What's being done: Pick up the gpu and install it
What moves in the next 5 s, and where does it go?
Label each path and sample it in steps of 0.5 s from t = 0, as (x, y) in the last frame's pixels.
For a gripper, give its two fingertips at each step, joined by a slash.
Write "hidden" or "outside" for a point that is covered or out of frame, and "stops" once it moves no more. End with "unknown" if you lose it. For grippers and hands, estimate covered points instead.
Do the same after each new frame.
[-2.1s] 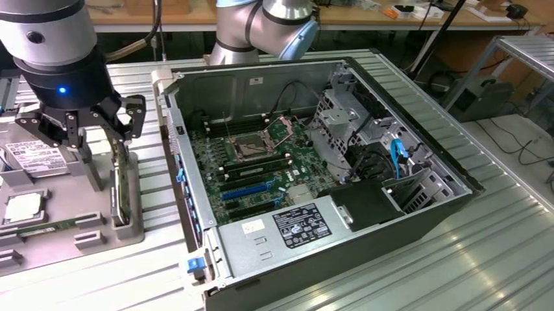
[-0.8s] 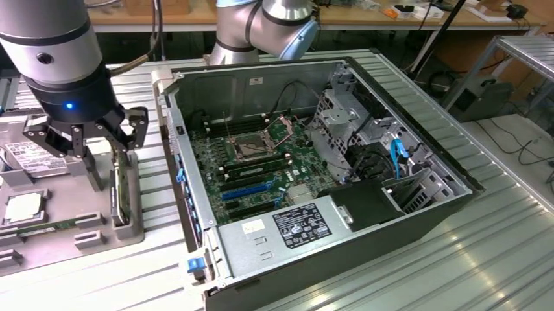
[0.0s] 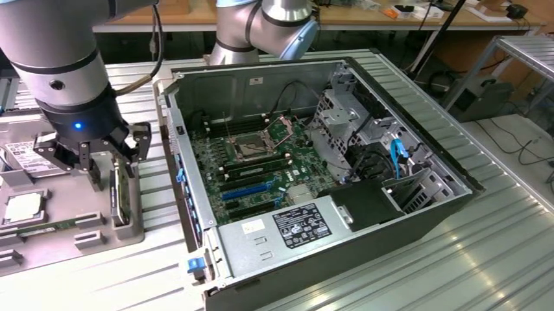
graphics card: (120, 188) (120, 188) (120, 188) (120, 188) (120, 188) (120, 188) (120, 188) (118, 184) (116, 181) (114, 177) (112, 173)
gripper: (129, 173)/(98, 178) (131, 179)/(101, 184) (131, 180)/(102, 185) (128, 181)/(104, 185) (123, 182)/(109, 184) (122, 182)/(110, 184) (122, 182)/(110, 184) (121, 181)/(109, 182) (119, 175)/(107, 177) (116, 168)/(104, 169) (115, 163)/(102, 165)

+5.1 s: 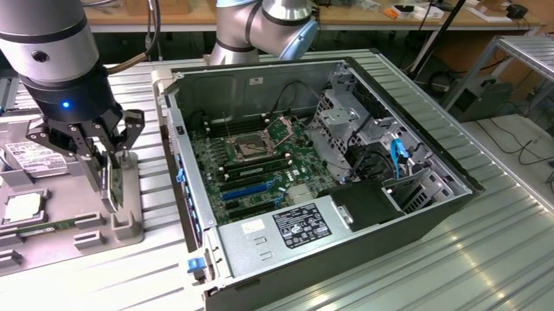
graphics card: (112, 173) (108, 166) (105, 159) (102, 152) (98, 145) (92, 129) (87, 117) (82, 107) (79, 101) stops
gripper: (115, 163)/(102, 165) (114, 163)/(102, 165) (112, 158)/(99, 159) (109, 149)/(96, 150) (102, 131)/(88, 132) (95, 113)/(80, 115) (89, 97)/(73, 98) (84, 84)/(67, 85) stops

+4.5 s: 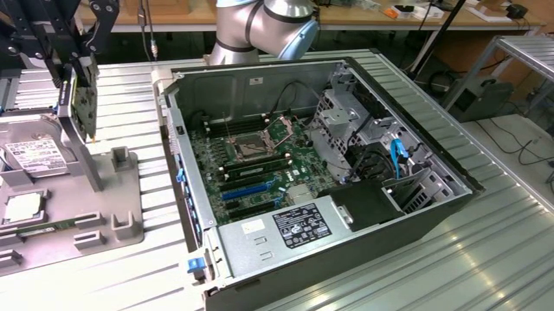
graphics card: (79, 101) (82, 101) (87, 100) (98, 99) (113, 98) (126, 96) (138, 94) (144, 94) (153, 93) (164, 92) (172, 91)
gripper: (83, 80)/(65, 81) (83, 80)/(65, 81) (90, 79)/(73, 80) (101, 79)/(84, 79) (116, 77)/(100, 78) (129, 76)/(114, 77) (141, 75)/(126, 76) (147, 75)/(132, 76) (157, 74)/(142, 75) (164, 73)/(149, 74) (174, 73)/(159, 73)

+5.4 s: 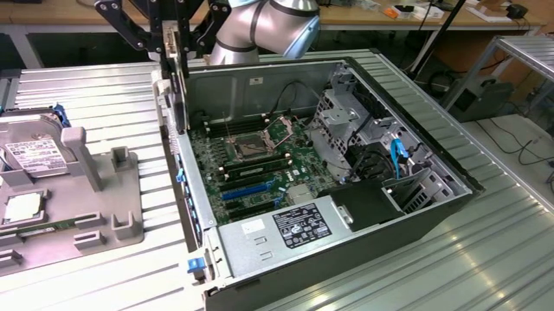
graphics card: (178, 90) (188, 89) (195, 88) (200, 87) (207, 87) (213, 86) (220, 85) (226, 84) (234, 83) (242, 83) (249, 81)
gripper: (181, 72)/(167, 73) (191, 71)/(177, 72) (198, 71)/(184, 72) (203, 70)/(189, 71) (210, 70)/(197, 71) (216, 69)/(203, 70) (221, 69)/(208, 70) (228, 69)/(216, 69) (237, 68)/(225, 69) (244, 67)/(232, 68) (251, 67)/(239, 68)

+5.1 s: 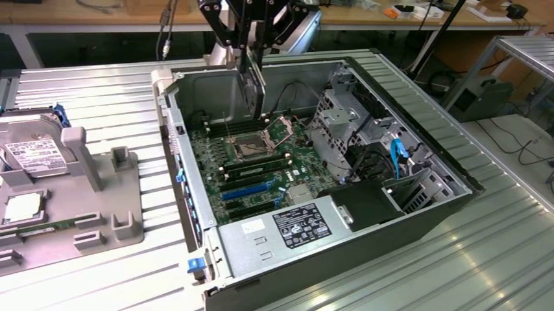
graphics card: (250, 81) (258, 81) (266, 80) (272, 79) stops
gripper: (253, 67)/(241, 67) (260, 66)/(249, 67) (269, 66)/(257, 66) (277, 65)/(266, 66) stops

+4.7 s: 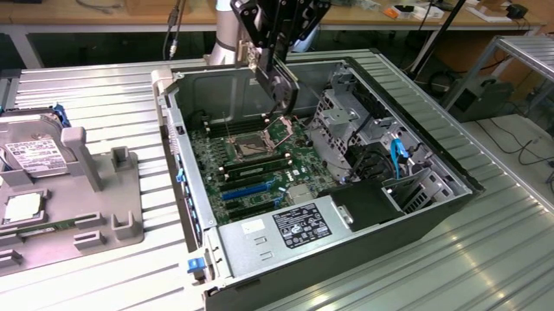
graphics card: (273, 77) (272, 76) (271, 76) (271, 75) (270, 75) (269, 74) (268, 73) (266, 72) stops

